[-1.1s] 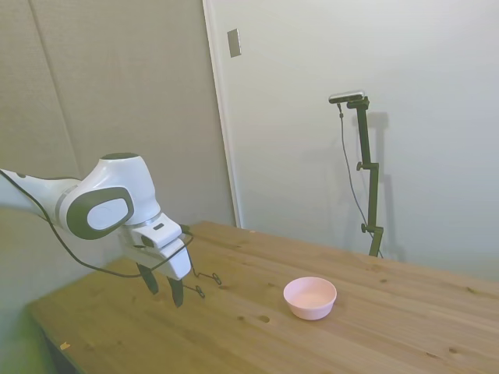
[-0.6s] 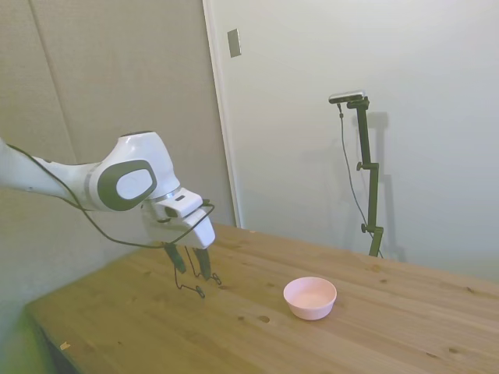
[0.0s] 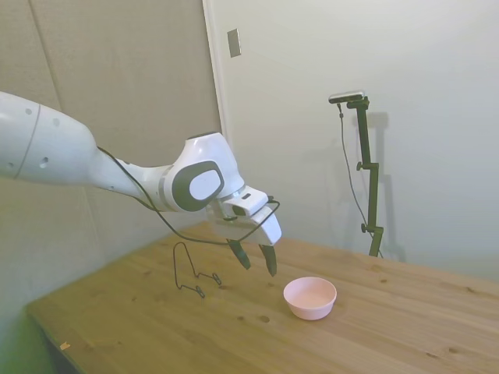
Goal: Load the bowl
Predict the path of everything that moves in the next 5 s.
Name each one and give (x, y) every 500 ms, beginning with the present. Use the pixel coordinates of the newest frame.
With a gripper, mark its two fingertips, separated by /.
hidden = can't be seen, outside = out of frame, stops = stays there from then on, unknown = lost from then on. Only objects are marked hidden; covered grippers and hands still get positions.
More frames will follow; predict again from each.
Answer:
pink bowl: (310, 298) (310, 298) (310, 298) (310, 298) (310, 298) (303, 295) (258, 267) (210, 250) (203, 253) (199, 257) (196, 259)
gripper: (276, 272)/(253, 266) (298, 283)/(275, 276) (302, 293)/(279, 286) (302, 297)/(282, 290) (297, 297)/(287, 293) (291, 291)/(290, 290) (246, 253)/(246, 253) (196, 240)/(196, 240) (187, 243)/(187, 243) (184, 245)/(184, 245) (178, 247)/(178, 247)

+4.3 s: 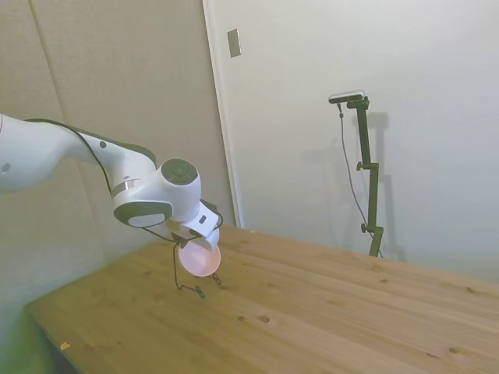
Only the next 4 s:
pink bowl: (200, 256) (197, 258) (195, 261) (193, 262) (193, 263) stops
gripper: (184, 245)/(184, 245) (180, 247)/(180, 247) (178, 250)/(178, 250) (178, 253)/(178, 253) (178, 253)/(178, 253) (179, 255)/(179, 255) (182, 257)/(182, 257) (187, 259)/(179, 255) (188, 247)/(173, 240)

